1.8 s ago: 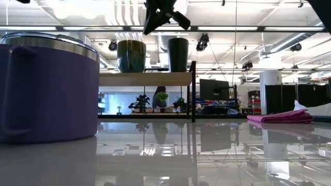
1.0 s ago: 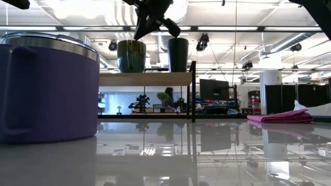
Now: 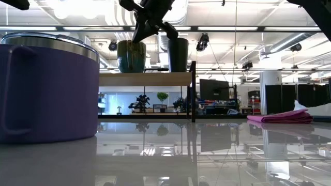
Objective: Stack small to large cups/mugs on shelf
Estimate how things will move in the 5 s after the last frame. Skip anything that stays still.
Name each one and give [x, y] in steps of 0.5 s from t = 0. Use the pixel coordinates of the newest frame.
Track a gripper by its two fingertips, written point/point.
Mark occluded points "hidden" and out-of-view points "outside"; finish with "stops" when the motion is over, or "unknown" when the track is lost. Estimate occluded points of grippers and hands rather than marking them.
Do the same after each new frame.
robot's left gripper: outside [24, 0]/[24, 0] [24, 0]/[24, 0] [24, 1]/[24, 1] [22, 1]/[22, 1] outside outside outside outside outside/[32, 18] outside/[32, 47]
robot's right gripper: [134, 41]/[134, 41] [131, 38]/[131, 38] [134, 42]/[134, 42] [129, 47]/[129, 47] [138, 45]/[138, 45] outside/[161, 2] outside outside outside outside outside

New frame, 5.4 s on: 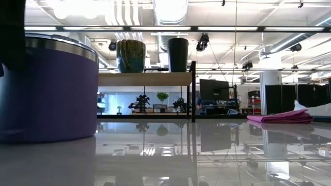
purple mug with steel rim: [45, 88] [56, 88] [72, 55] [85, 30] [87, 39] [86, 44] [88, 47] [93, 54] [96, 59] stops
robot's left gripper: outside/[20, 59] [1, 70]/[15, 66] [32, 11]/[40, 8] [69, 19]/[74, 17] [71, 30]/[75, 28] [73, 38]/[76, 37] [78, 44]/[82, 43] [83, 51]/[86, 50] [86, 54]/[90, 53] [84, 55]/[91, 53] [89, 37]/[97, 31]

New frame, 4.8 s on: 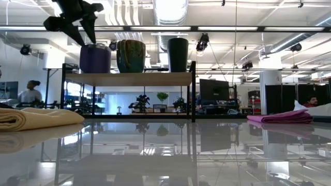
robot's left gripper: [86, 46]/[95, 43] [106, 8]/outside outside outside [76, 18]/[67, 2] [80, 52]/[74, 40] [80, 62]/[75, 51] [80, 68]/[75, 58] stops
robot's right gripper: outside outside outside outside outside [297, 8]/[279, 27] [287, 27]/[274, 43] stops

